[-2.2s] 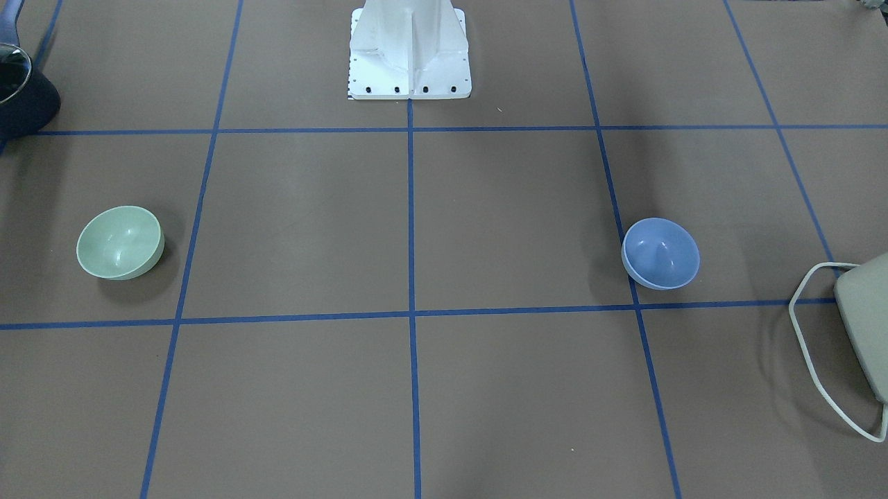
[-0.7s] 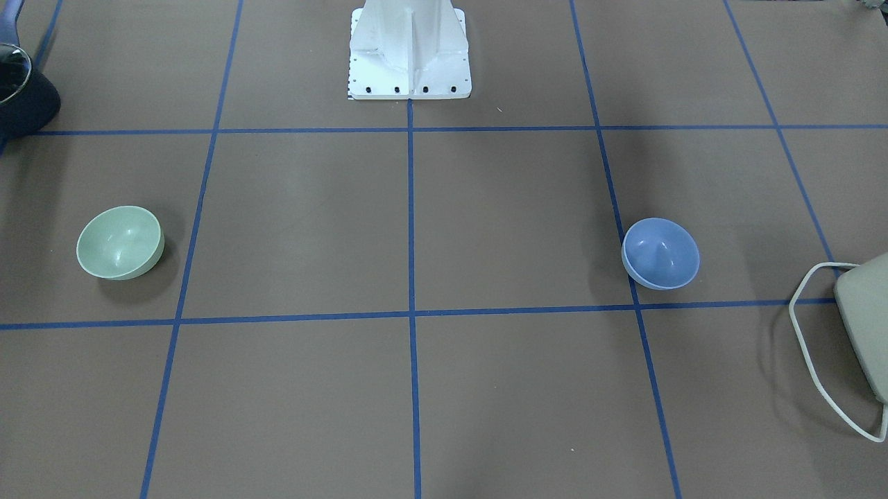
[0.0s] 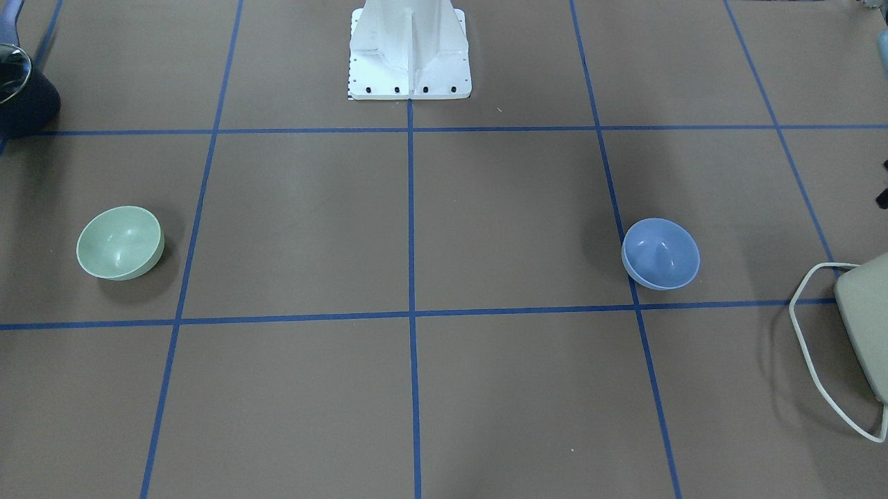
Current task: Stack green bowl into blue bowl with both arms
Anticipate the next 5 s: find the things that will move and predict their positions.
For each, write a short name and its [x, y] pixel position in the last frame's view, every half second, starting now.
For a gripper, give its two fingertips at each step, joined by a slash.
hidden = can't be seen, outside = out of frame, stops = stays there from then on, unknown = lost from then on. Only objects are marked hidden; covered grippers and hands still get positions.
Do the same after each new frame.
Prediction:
blue bowl: [660, 254] [658, 253] [656, 253] [649, 252] [627, 250] [554, 242] [478, 235] [419, 228] [414, 223] stops
robot's left gripper: outside/[874, 208] [779, 244]/[729, 233] [711, 257]/[673, 250] [686, 260]/[684, 260] [663, 258]/[661, 257] [555, 248]/[553, 248] [472, 236]/[470, 236] [455, 231]/[453, 231] [448, 226]/[446, 226] [449, 226]/[444, 225] [480, 225]/[444, 220]

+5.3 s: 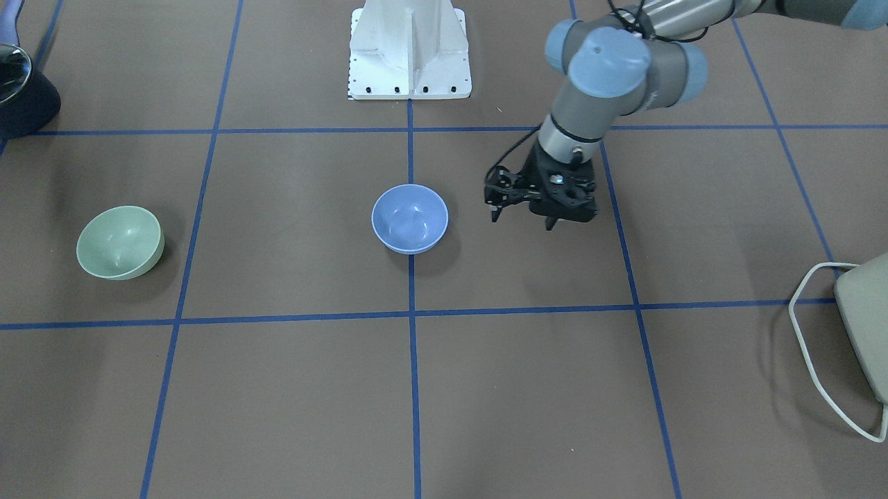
green bowl: [121, 243] [121, 243] [121, 243] [121, 243] [121, 243] [121, 243] [121, 243] [141, 245] [168, 248] [195, 252] [276, 230]
robot's left gripper: [545, 227]/[495, 218] [756, 244]/[699, 229] outside outside outside outside outside outside outside outside outside
robot's right gripper: outside outside [42, 235]/outside [78, 242]/[16, 257] [99, 241]/[42, 256] [90, 250]/[60, 258] [87, 255]/[68, 260] [90, 258]/[76, 262] [89, 259]/[87, 260] [143, 263]/[141, 264] [251, 238]/[249, 238]

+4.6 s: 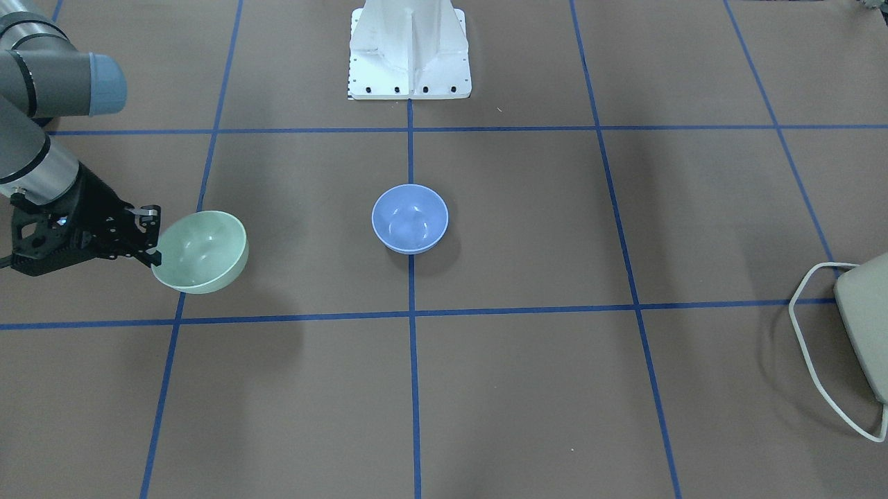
green bowl: [200, 252] [293, 225] [387, 198] [405, 199] [409, 204] [412, 210] stops
robot's right gripper: [159, 262]/[157, 263] [275, 229]/[273, 230] [360, 195]/[358, 195] [371, 197]/[369, 197] [374, 202]/[372, 201] [376, 208]/[374, 208] [377, 214]/[375, 214] [379, 214]/[373, 214] [379, 226]/[332, 225] [251, 274]/[191, 279] [73, 281]/[7, 291]

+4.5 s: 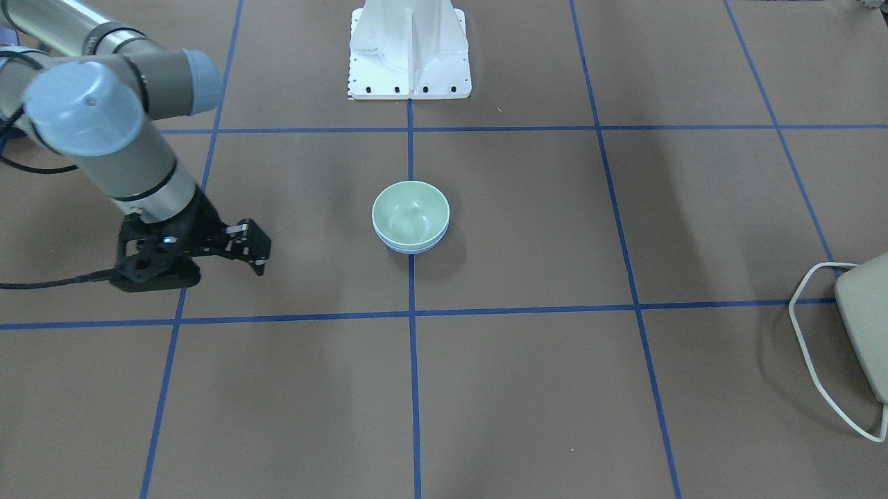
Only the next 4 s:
robot's right gripper: [264, 271]/[205, 275] [88, 283]/[22, 293] outside outside outside stops

